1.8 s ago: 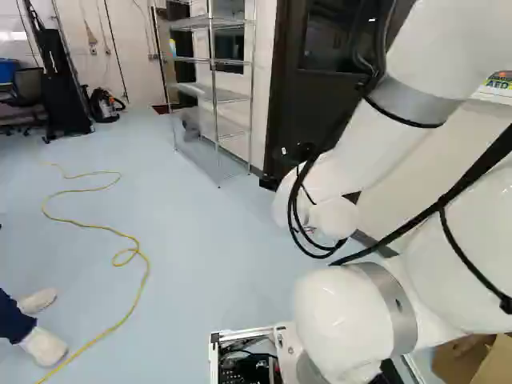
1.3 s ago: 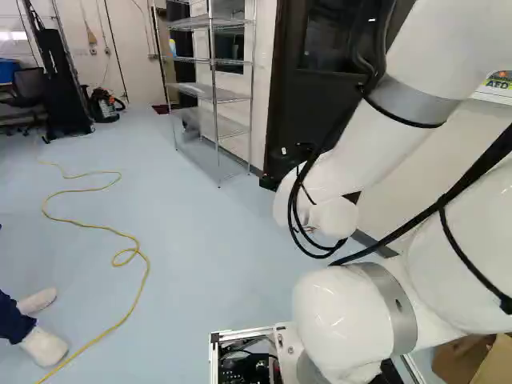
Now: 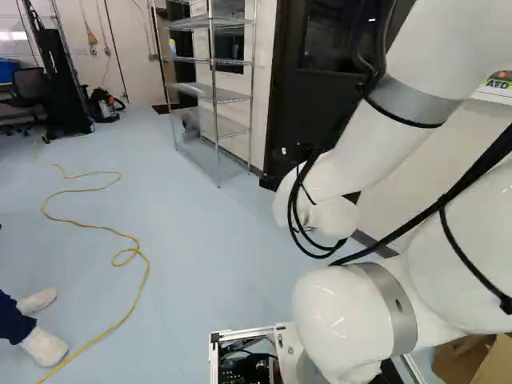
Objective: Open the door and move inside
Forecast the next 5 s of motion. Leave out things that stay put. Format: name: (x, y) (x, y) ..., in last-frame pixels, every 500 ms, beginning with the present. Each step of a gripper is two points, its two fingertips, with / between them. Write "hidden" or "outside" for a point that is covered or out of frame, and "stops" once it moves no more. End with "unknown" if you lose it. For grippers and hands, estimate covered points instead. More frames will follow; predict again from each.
dark door with window: (333, 104) (340, 107) (348, 110) (351, 112) (336, 114) (319, 116) (295, 118) (263, 120) (225, 123) (199, 127) (177, 130)

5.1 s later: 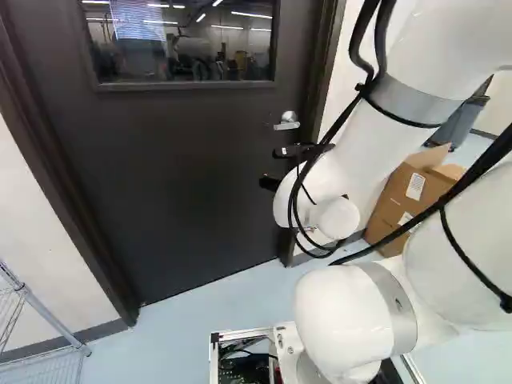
robot's right gripper: (265, 174)/(300, 172) (265, 173)/(299, 171) (264, 163)/(298, 162) (264, 152)/(298, 151) (263, 141)/(298, 140) (263, 130)/(298, 129) (261, 119)/(296, 117) (255, 109)/(290, 105) (253, 110)/(287, 106) (251, 119)/(284, 115) (251, 128)/(282, 124)

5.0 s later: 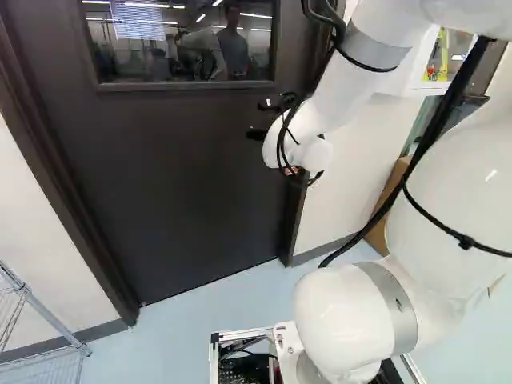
dark door with window: (173, 130) (173, 130) (172, 130) (170, 129) (168, 128) (165, 127) (161, 125) (157, 123) (154, 122) stops
robot's right gripper: (251, 128)/(282, 124) (250, 137)/(281, 133) (252, 144)/(282, 140) (251, 147)/(279, 144) (248, 143)/(275, 139) (244, 140)/(269, 136) (235, 138)/(259, 132) (228, 136)/(251, 129) (224, 134)/(245, 126) stops

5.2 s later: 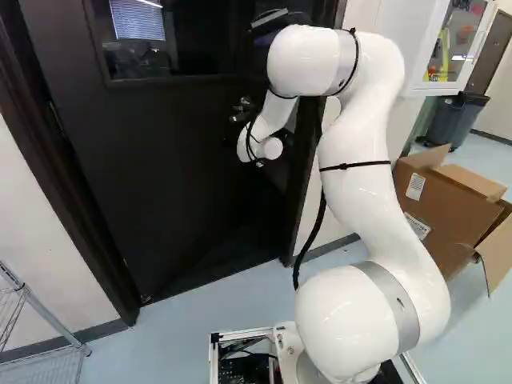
dark door with window: (152, 122) (152, 122) (152, 122) (152, 122) (152, 122) (152, 122) (152, 122) (153, 122) (154, 125) (149, 131) (141, 139)
robot's right gripper: (224, 138)/(247, 132) (229, 142)/(254, 137) (236, 146)/(262, 142) (244, 151)/(272, 148) (253, 157)/(282, 156) (261, 163)/(292, 162) (265, 168)/(297, 168) stops

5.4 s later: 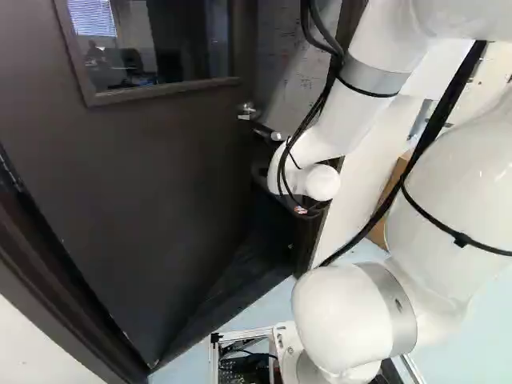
dark door with window: (134, 145) (142, 150) (150, 155) (154, 159) (154, 159) (152, 159) (150, 158) (147, 157) (142, 156) (137, 156) (132, 155)
robot's right gripper: (265, 168)/(297, 168) (265, 168)/(297, 168) (265, 168)/(297, 168) (265, 168)/(297, 168) (264, 167)/(296, 167) (257, 163)/(287, 162) (248, 160)/(278, 160) (239, 159)/(269, 158) (228, 159)/(257, 157) (216, 161)/(245, 156) (204, 162)/(234, 156)

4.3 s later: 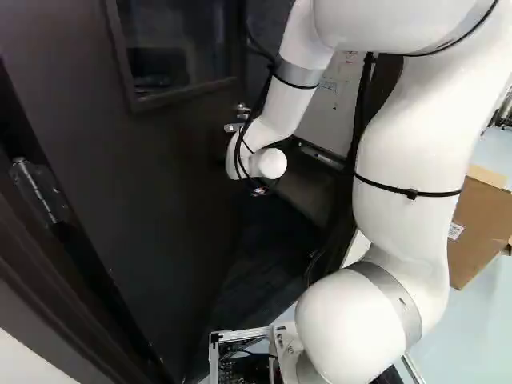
dark door with window: (139, 156) (134, 155) (128, 155) (122, 154) (116, 153) (109, 153) (102, 153) (94, 153) (88, 153) (82, 154) (75, 155)
robot's right gripper: (221, 160)/(250, 156) (209, 161)/(238, 156) (198, 162)/(228, 155) (189, 161)/(218, 154) (179, 161)/(209, 153) (169, 161)/(198, 152) (157, 162)/(187, 152) (146, 164)/(176, 153) (137, 167)/(168, 154) (126, 171)/(158, 157) (116, 177)/(149, 161)

